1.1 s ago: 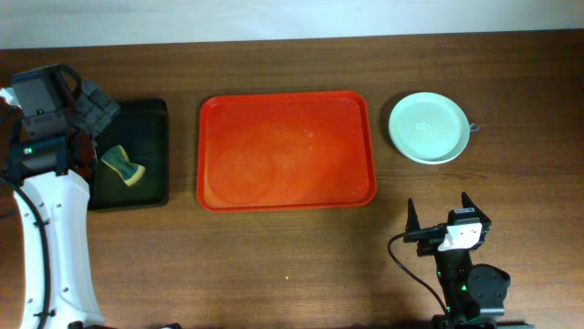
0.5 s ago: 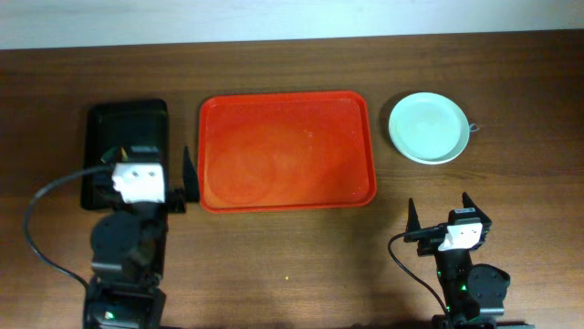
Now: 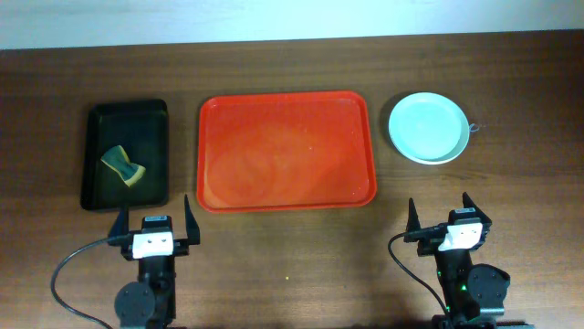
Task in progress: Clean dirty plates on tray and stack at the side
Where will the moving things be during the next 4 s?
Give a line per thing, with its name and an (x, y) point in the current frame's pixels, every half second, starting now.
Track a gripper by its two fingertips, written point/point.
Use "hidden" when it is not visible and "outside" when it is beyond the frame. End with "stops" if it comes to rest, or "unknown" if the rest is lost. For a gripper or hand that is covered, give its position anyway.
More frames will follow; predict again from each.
robot's left gripper: (128, 200)/(183, 196) (137, 209)/(189, 208) (128, 215)/(178, 204) (128, 214)/(179, 205) (128, 214)/(179, 205) (136, 212)/(187, 206) stops

